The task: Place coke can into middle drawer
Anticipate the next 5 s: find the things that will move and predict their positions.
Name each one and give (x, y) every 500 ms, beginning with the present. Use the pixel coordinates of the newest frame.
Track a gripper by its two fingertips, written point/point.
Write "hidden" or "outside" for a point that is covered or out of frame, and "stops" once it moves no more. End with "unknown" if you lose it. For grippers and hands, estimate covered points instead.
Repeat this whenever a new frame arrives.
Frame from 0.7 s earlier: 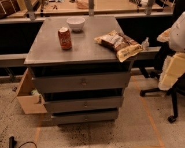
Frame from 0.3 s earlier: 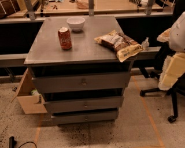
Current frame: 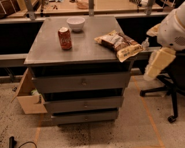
red coke can: (65, 38) (65, 38) (65, 38) (65, 38) (65, 38) (65, 38) (65, 38) (65, 38) (65, 38) (70, 36) (84, 30)
robot gripper: (147, 78)/(147, 33) (121, 62)/(126, 25) (103, 53)/(110, 22) (90, 48)/(99, 21) (82, 47)/(93, 24) (75, 48)/(88, 28) (68, 49)/(80, 29) (61, 48)/(72, 29) (59, 43)/(66, 30) (63, 38)/(69, 29) (76, 31)/(83, 23)

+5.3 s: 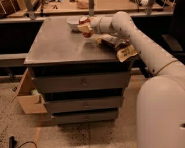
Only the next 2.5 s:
robot gripper: (78, 27)/(86, 20) (79, 26)/(86, 19) (80, 25)/(88, 20) (77, 27)/(87, 20) (73, 30)/(91, 18) (76, 27)/(94, 15)

